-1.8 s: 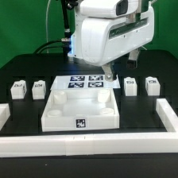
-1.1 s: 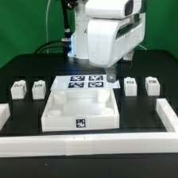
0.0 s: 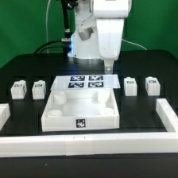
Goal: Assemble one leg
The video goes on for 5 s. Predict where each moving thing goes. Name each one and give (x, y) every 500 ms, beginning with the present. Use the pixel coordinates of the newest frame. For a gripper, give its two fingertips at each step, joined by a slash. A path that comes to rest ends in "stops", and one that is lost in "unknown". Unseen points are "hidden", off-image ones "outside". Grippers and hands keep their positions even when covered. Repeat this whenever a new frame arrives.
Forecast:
white square tabletop: (81, 109) (81, 109) (81, 110) (81, 111) (81, 111) (92, 115) (108, 119) (121, 120) (128, 120) stops
robot gripper: (109, 74)/(109, 62) (93, 101)/(92, 85) (91, 100)/(91, 89) (89, 100)/(89, 94) (89, 100)/(89, 95) (98, 104)/(98, 99) (113, 108)/(112, 103) (123, 108)/(123, 104) (129, 109)/(127, 103) (129, 112)/(126, 100) (130, 110)/(128, 93)

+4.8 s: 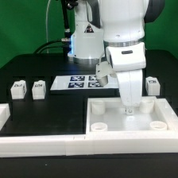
white table leg with tags: (153, 86) (153, 86) (153, 86) (153, 86) (153, 86) (153, 86) (153, 86) (153, 86) (153, 86) (153, 86) (156, 86)
robot gripper: (130, 115)/(125, 97) (130, 104)/(132, 87) (131, 92)/(139, 77) (133, 86)/(148, 73) (135, 83)/(160, 74) (138, 81)/(172, 75) (139, 78)/(174, 74) (141, 80)/(173, 77) (142, 84)/(173, 82) (144, 89)/(173, 87) (150, 89)/(166, 88)

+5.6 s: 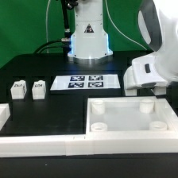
white table leg with tags: (157, 86) (152, 74) (146, 53) (139, 48) (126, 55) (133, 68) (157, 84) (159, 99) (160, 103) (159, 107) (159, 108)
robot gripper: (151, 89)/(164, 88) (146, 77)/(161, 74) (139, 50)/(157, 47) (130, 40)/(151, 37) (115, 42)/(137, 40) (122, 54)/(145, 52) (145, 73)/(168, 68) (148, 89)/(170, 84) (148, 92)/(171, 87) (147, 97)/(171, 92) (143, 100)/(174, 94)

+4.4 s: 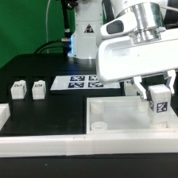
robot gripper: (148, 97)/(170, 92) (144, 100)/(174, 93) (140, 103)/(176, 95) (138, 101)/(176, 93) (136, 95)/(176, 86) (139, 98)/(176, 89) (146, 101)/(175, 94) (150, 102)/(172, 99) (148, 100)/(168, 103) (151, 96)/(165, 105) (152, 96)/(169, 105)

